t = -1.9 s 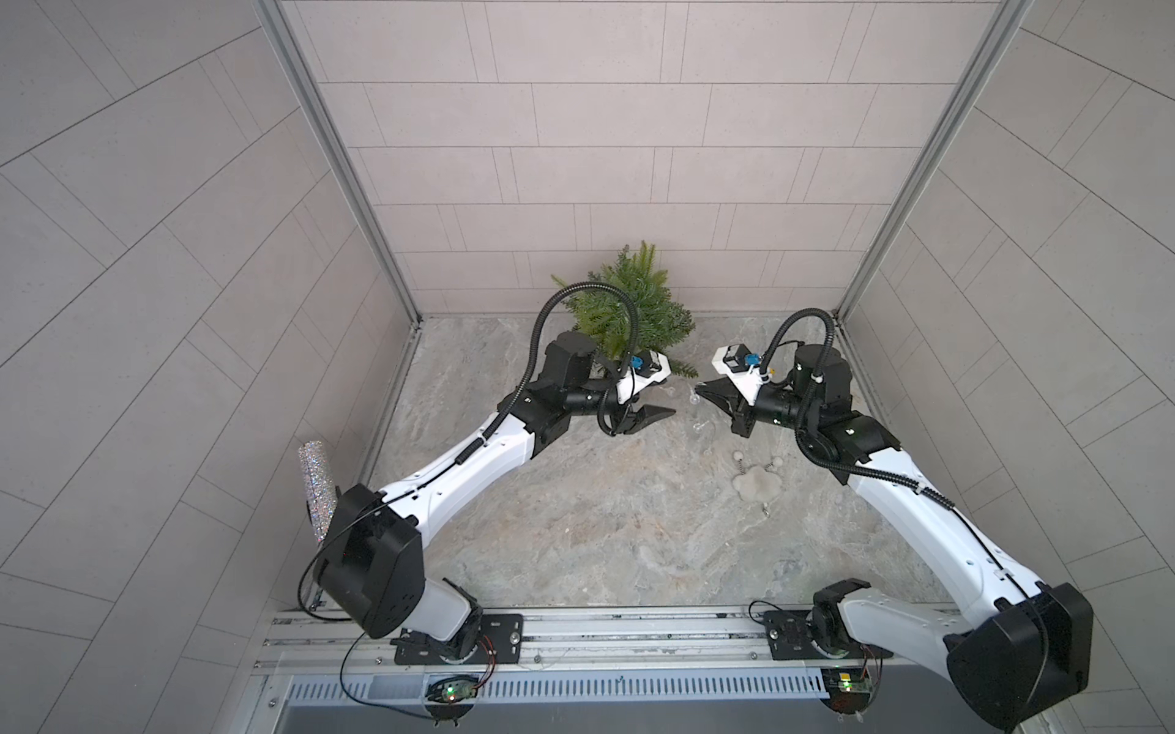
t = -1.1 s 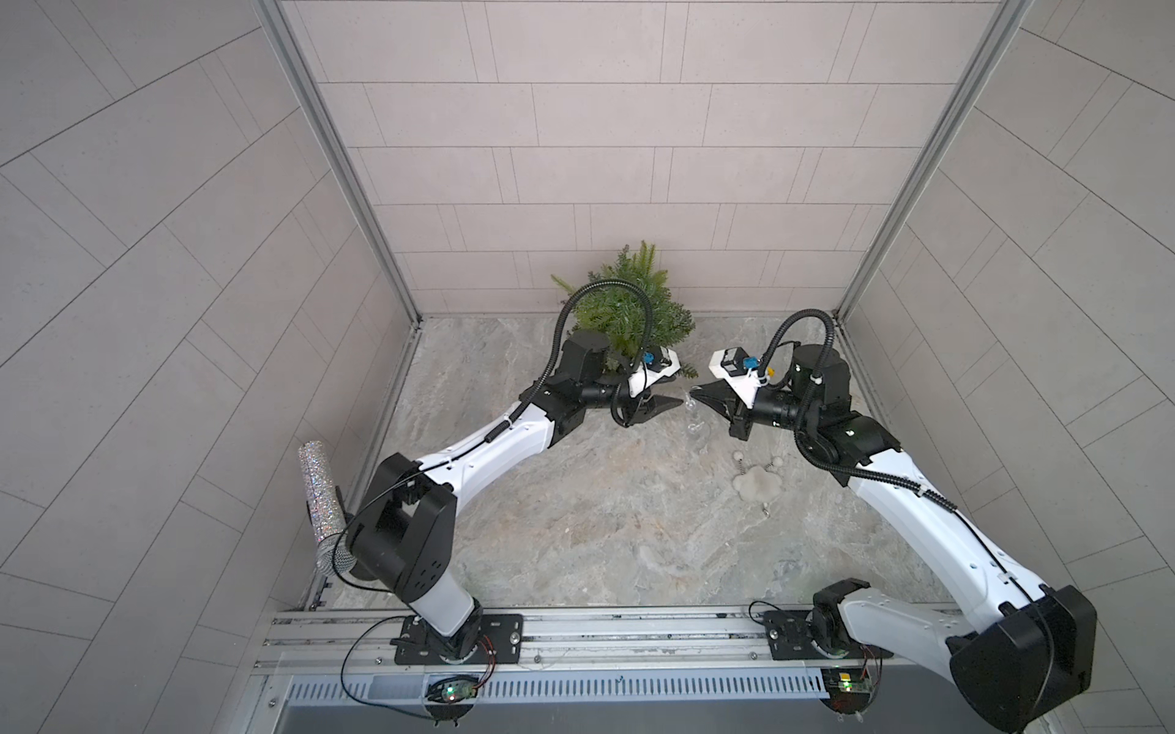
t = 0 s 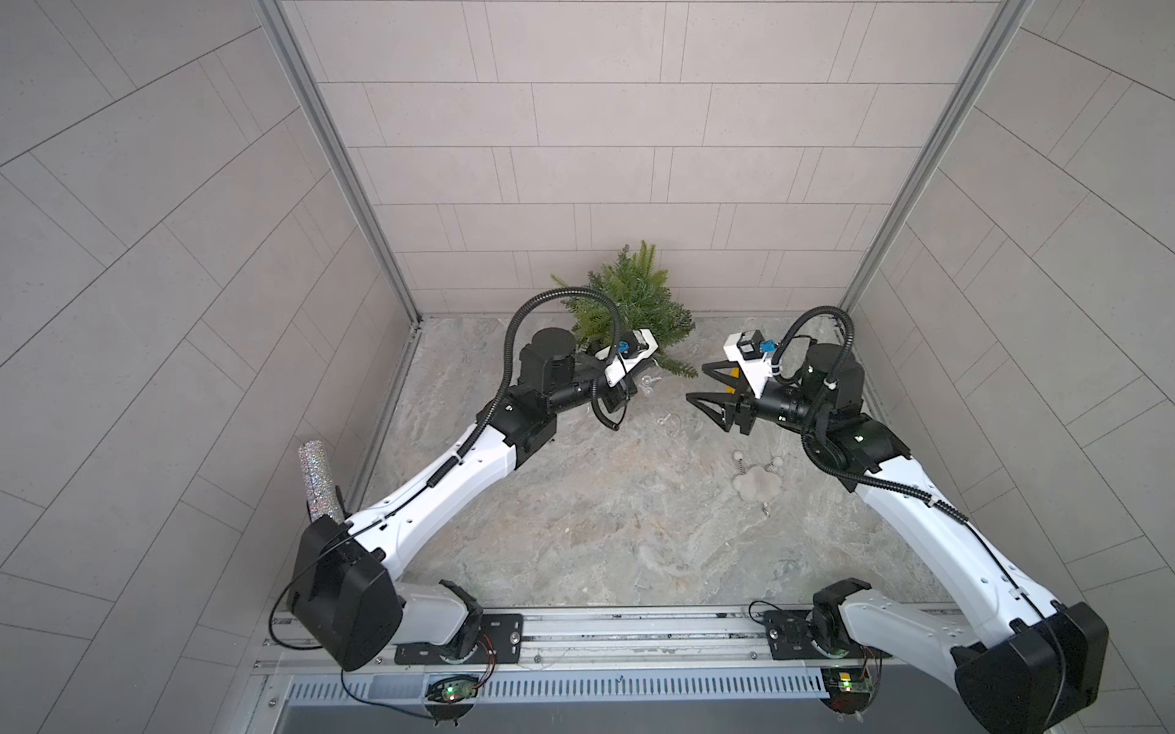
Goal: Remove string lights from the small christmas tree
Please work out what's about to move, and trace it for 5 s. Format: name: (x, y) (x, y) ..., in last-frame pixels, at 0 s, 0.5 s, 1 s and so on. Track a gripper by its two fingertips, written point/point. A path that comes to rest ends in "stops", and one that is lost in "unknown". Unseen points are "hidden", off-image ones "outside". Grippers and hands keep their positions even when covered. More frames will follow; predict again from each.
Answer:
thin wire string lights: (635, 402) (622, 400) (613, 398) (606, 395) (596, 395) (575, 395) (543, 400) (541, 431) (555, 457) (566, 470) (576, 479)
left gripper: (652, 365)/(648, 358) (628, 365)/(624, 358) (611, 356)/(608, 349) (605, 341)/(602, 333) (591, 335)/(587, 328) (552, 335)/(547, 328) (504, 340)/(498, 335) (520, 344)/(515, 338) (547, 355)/(543, 349) (556, 374)/(553, 369) (558, 417)/(554, 411)
right gripper: (685, 396)/(701, 367) (687, 380)/(705, 354) (681, 380)/(699, 356) (677, 383)/(695, 359) (677, 384)/(694, 360) (678, 384)/(694, 360) (678, 384)/(694, 360) (644, 410)/(659, 377) (615, 450)/(628, 414) (602, 488)/(617, 457) (641, 492)/(652, 479)

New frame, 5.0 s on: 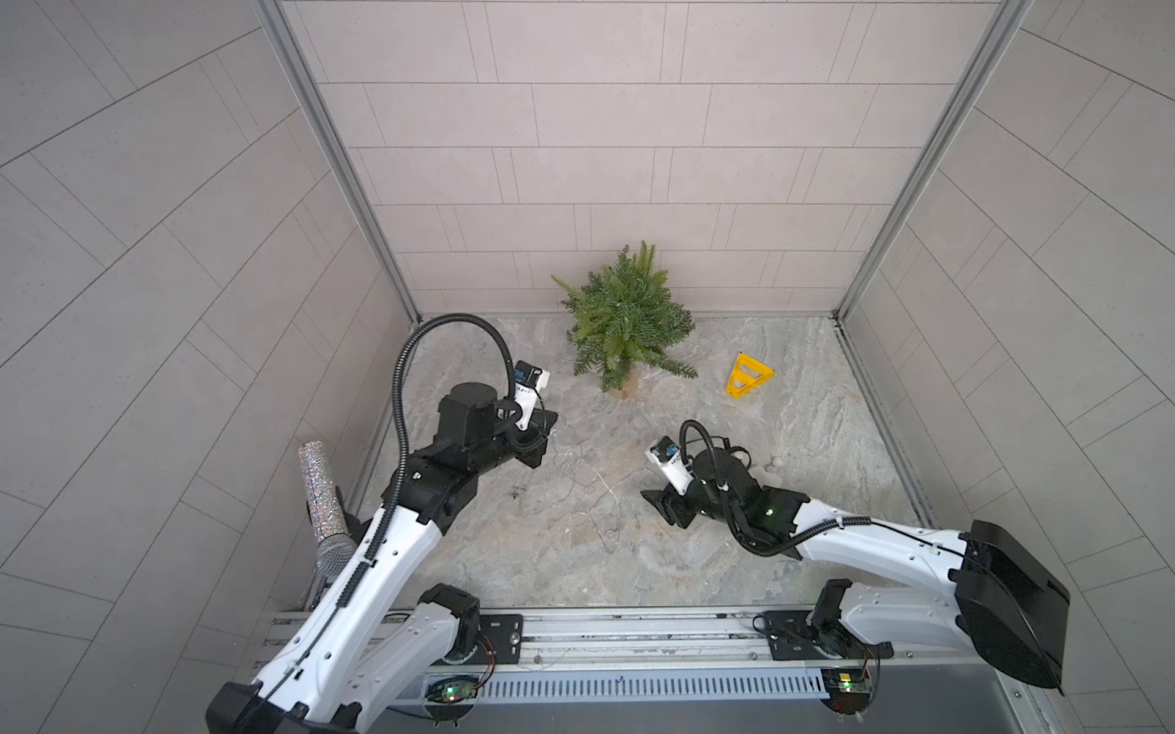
left gripper: (558, 417)/(554, 411) (554, 424)/(551, 420) (540, 428)/(536, 424) (529, 421)/(526, 417) (524, 420)/(520, 416) (521, 420)/(518, 417) (522, 414)/(518, 411) (523, 406)/(514, 405) (509, 422)/(501, 418) (513, 424)/(499, 416) (518, 411)/(497, 413)
right gripper: (641, 492)/(652, 479) (643, 488)/(652, 481) (626, 479)/(635, 472) (633, 470)/(639, 464) (635, 469)/(641, 464) (668, 470)/(674, 464) (744, 448)/(752, 445) (782, 422)/(790, 420) (774, 423)/(784, 419) (763, 417)/(777, 415) (755, 413)/(777, 415)

